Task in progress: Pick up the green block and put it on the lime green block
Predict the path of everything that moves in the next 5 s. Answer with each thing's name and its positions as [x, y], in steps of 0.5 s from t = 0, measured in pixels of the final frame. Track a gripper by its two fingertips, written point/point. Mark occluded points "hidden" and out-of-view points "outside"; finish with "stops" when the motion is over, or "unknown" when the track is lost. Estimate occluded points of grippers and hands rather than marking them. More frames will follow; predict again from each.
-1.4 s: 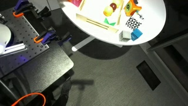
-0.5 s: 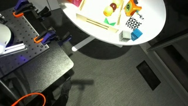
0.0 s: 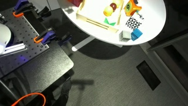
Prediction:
black robot gripper: outside outside outside outside outside outside outside outside [108, 1]/[118, 14] [109, 5]/[118, 18] [109, 11]/[117, 24]

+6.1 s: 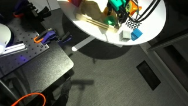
green faceted block: [110, 21] [110, 20] [111, 20] [111, 17] [110, 8] [108, 1] hidden hidden hidden hidden hidden
black robot gripper: [108, 15]/[116, 28] [108, 15]/[116, 25] [109, 14]/[115, 23] [110, 12]/[115, 20] [110, 6]/[115, 14] outside outside outside outside outside outside

